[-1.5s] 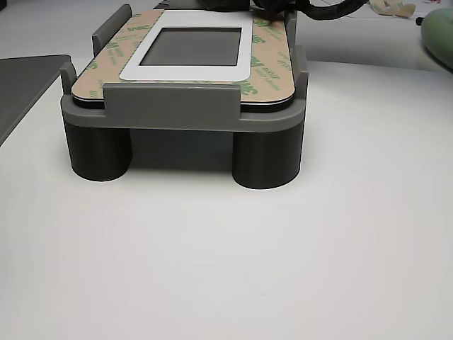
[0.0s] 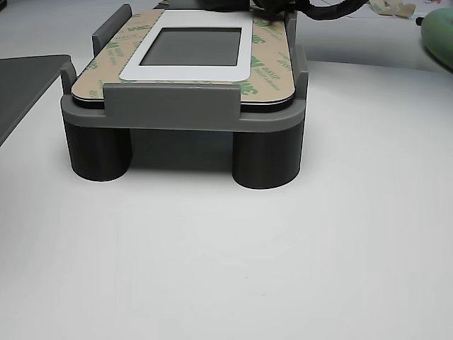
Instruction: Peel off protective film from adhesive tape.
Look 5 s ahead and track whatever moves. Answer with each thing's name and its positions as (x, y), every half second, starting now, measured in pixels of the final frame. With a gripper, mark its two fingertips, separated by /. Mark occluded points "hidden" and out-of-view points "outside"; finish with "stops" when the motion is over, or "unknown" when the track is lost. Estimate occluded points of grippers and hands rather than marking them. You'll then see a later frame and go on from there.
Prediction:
left gripper: outside outside outside outside outside outside outside (163, 8)/(174, 7) (164, 10)/(176, 9) (165, 12)/(178, 12) (166, 14)/(180, 14)

